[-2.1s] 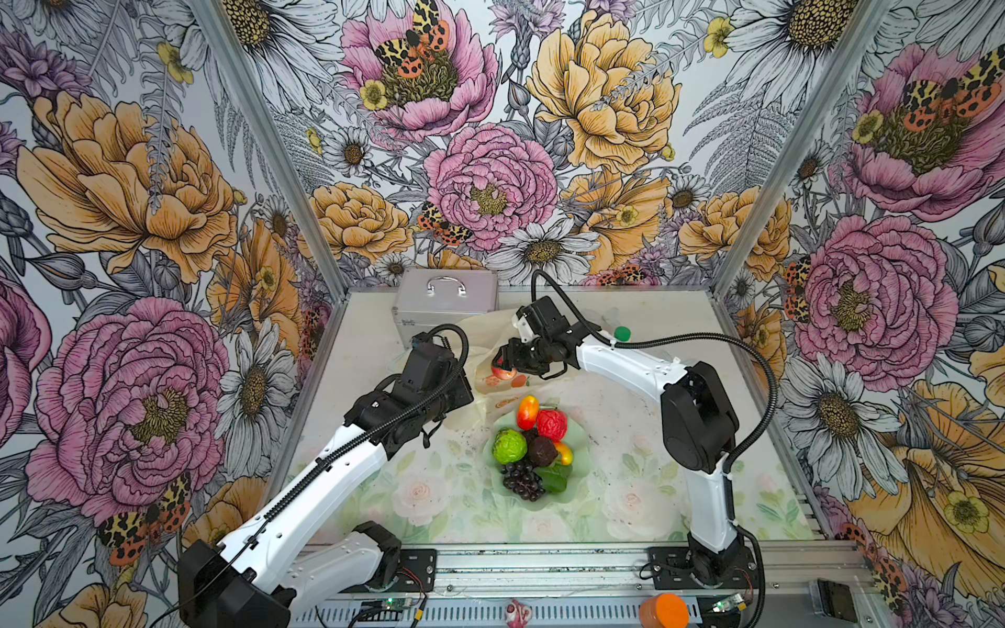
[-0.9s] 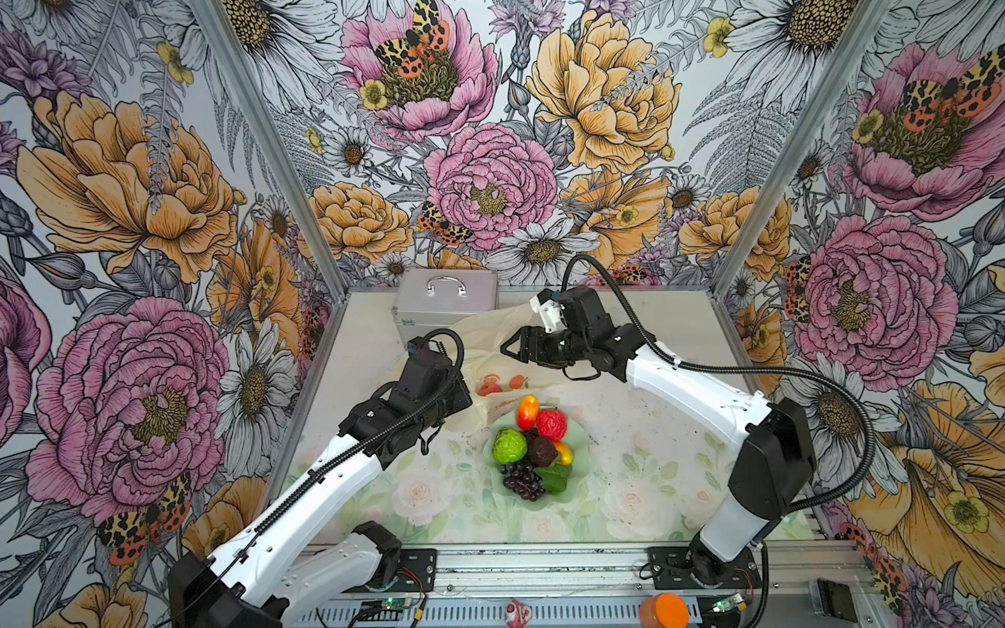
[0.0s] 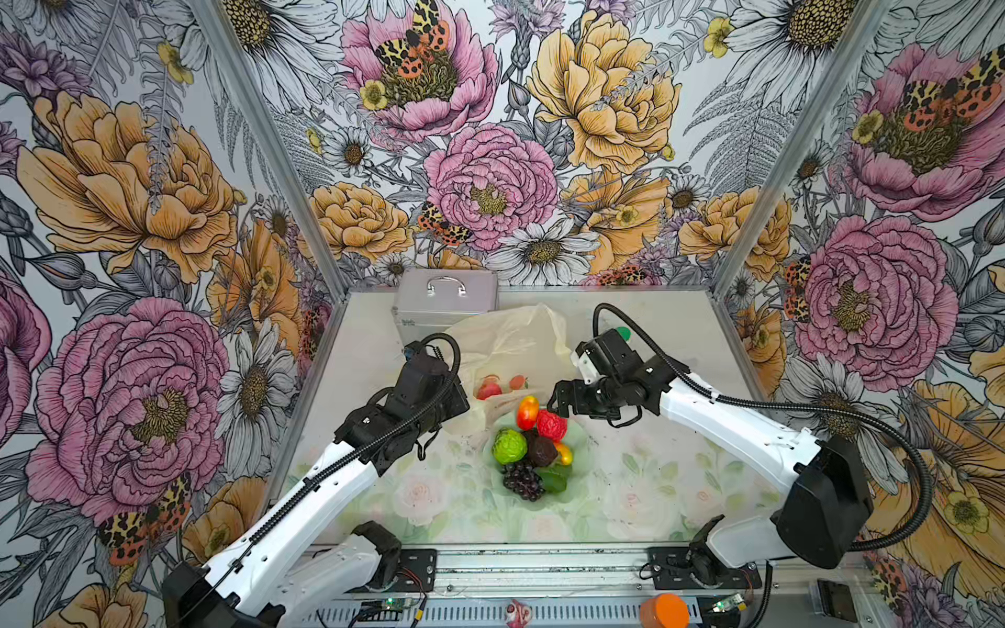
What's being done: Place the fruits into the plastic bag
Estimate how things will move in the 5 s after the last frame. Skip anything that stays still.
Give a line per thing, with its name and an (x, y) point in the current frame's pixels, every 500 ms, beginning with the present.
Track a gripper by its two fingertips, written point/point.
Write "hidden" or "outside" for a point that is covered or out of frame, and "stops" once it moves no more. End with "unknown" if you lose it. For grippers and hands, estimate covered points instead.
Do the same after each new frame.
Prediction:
red apple: (551, 424) (551, 424) (551, 424) (550, 424) (555, 420) (564, 413) (565, 385) (550, 361) (529, 355) (512, 367) (499, 369)
robot's right gripper: (549, 408)/(584, 411) (545, 420)/(576, 420) (538, 420)/(567, 419) (537, 422)/(566, 421) (538, 423)/(562, 422) (554, 412)/(576, 413) (565, 388)/(587, 393) (550, 344)/(567, 354) (521, 353)/(537, 364) (504, 357)/(521, 371) (490, 341)/(509, 362)

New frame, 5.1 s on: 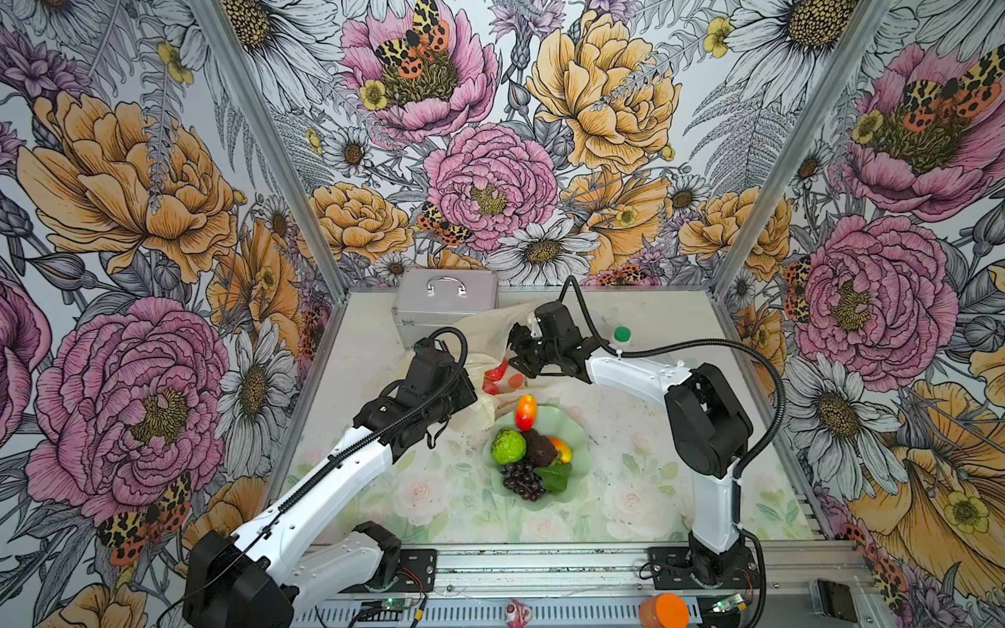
robot's right gripper: (489, 340)/(508, 361) (490, 342)/(509, 362) (496, 338)/(516, 357) (523, 347)/(547, 360) (543, 386)/(574, 389) (531, 420)/(565, 415) (518, 423)/(552, 415) (513, 412)/(542, 406) (515, 413)/(538, 409) (517, 413)/(534, 410) (524, 413)/(540, 411)

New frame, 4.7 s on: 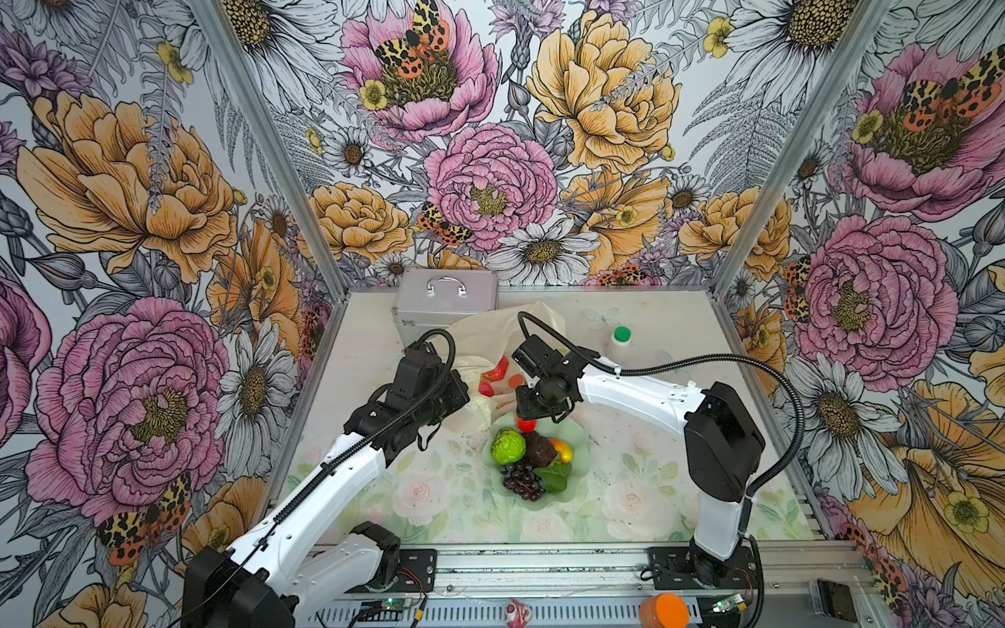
red-orange mango: (528, 414) (534, 418) (542, 413) (548, 407) (548, 398) (543, 387) (536, 376) (510, 368) (498, 374) hidden hidden
robot's right gripper: (520, 413)/(536, 410) (528, 415)/(544, 413) (539, 407)/(555, 406) (543, 405)/(558, 406) (545, 391)/(559, 396) (540, 382)/(554, 388) (534, 370)/(546, 377) (503, 357)/(514, 365) (471, 358)/(479, 368) (454, 356)/(465, 371) (443, 345)/(463, 368)

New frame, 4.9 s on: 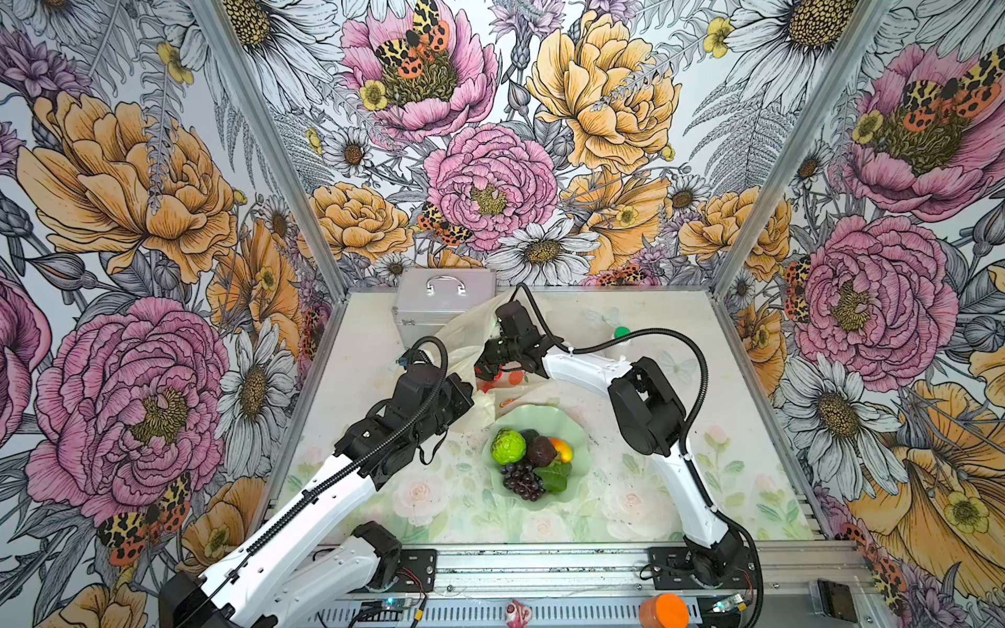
bumpy green fruit: (509, 447) (509, 447) (509, 447) (509, 447) (509, 447) hidden hidden hidden hidden (518, 382) (501, 378)
robot's left gripper: (470, 387)/(471, 386) (447, 391)/(448, 390) (444, 398)/(444, 397) (440, 398)/(441, 397) (442, 400)/(443, 400) (440, 406)/(441, 405) (440, 410)/(441, 409) (440, 412)/(441, 411) (440, 415)/(441, 414) (442, 413)/(443, 412) (455, 412)/(455, 411)
robot's right gripper: (444, 346)/(462, 367) (458, 362)/(482, 382) (485, 358)/(516, 369) (520, 361)/(555, 358) (518, 445)/(552, 424) (492, 465)/(523, 435) (492, 462)/(521, 433) (499, 452)/(520, 433) (503, 426)/(527, 411) (509, 383)/(532, 388) (478, 362)/(495, 377)

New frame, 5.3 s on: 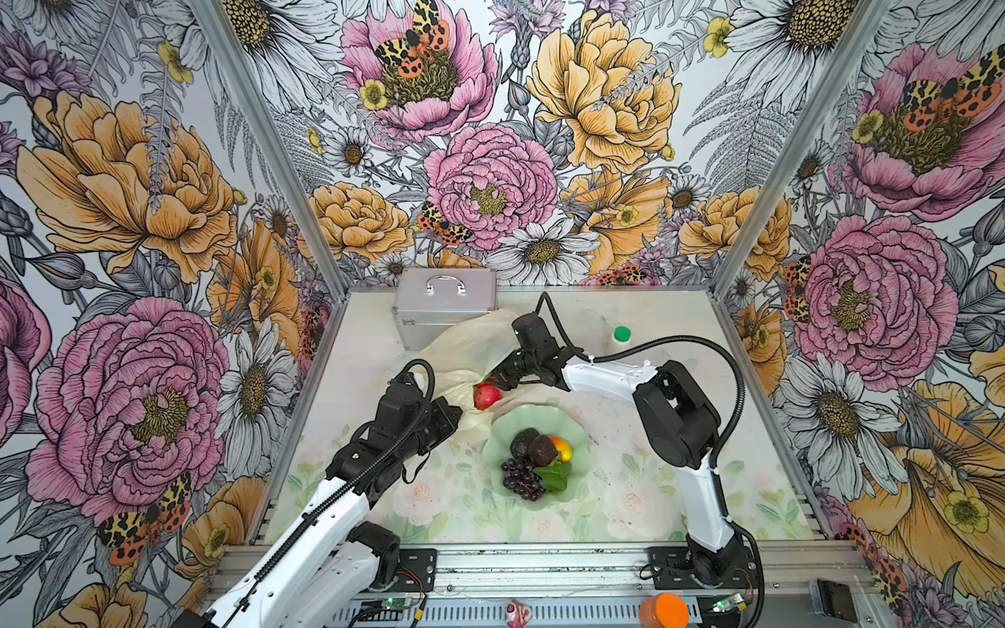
bumpy green fruit: (493, 380) (488, 382) hidden hidden (469, 411) stops
dark brown round fruit: (540, 451) (540, 451) (540, 451) (540, 451) (540, 451) (540, 451) (541, 451) (547, 446) (539, 413) (526, 375) (531, 373)
robot's left gripper: (460, 411)/(461, 411) (461, 407)/(462, 406) (458, 405)/(459, 404) (452, 412)/(453, 412) (445, 425)/(446, 425) (444, 431)/(444, 430) (444, 432)/(444, 431) (445, 433)/(446, 432) (446, 432)/(447, 431) stops
robot's right gripper: (467, 358)/(481, 376) (462, 350)/(481, 377) (469, 352)/(491, 377) (497, 364)/(524, 383) (531, 407)/(563, 395) (532, 445)/(550, 416) (536, 464)/(550, 437) (538, 457)/(548, 440) (537, 420)/(551, 410) (519, 373)/(533, 381) (527, 359)/(538, 374)

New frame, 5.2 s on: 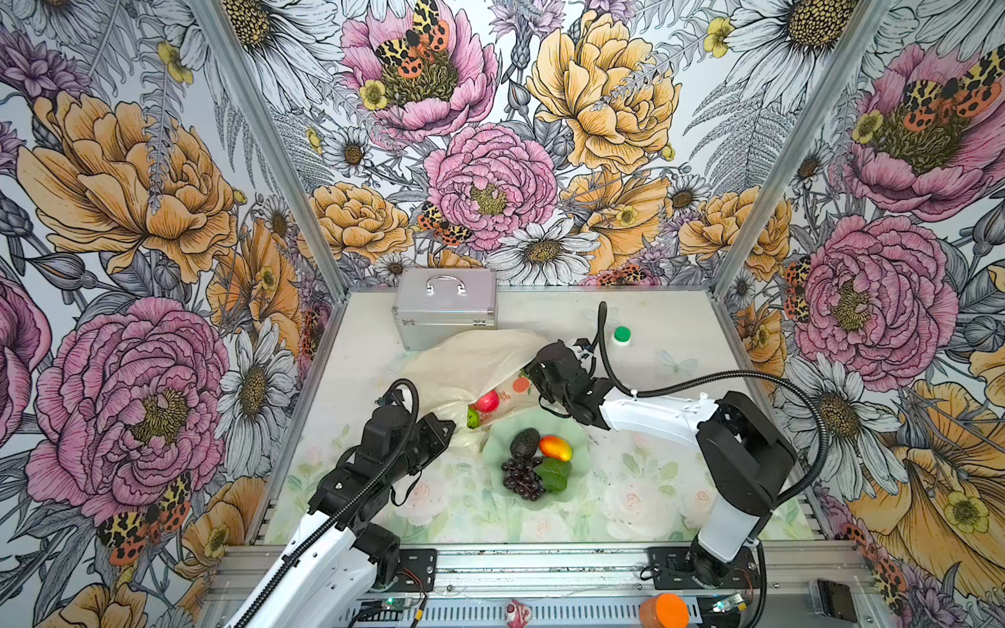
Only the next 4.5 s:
purple grapes with green leaf: (531, 479) (531, 479) (531, 479) (531, 479) (531, 479) (531, 479) (531, 479) (532, 479) (537, 477) (543, 457)
robot's right gripper: (527, 356)/(538, 371) (526, 363)/(538, 380) (520, 358)/(535, 379) (506, 350)/(527, 364) (518, 385)/(542, 381) (511, 461)/(535, 443) (504, 474)/(529, 452) (506, 477)/(525, 459) (513, 468)/(521, 461) (531, 439)/(539, 434)

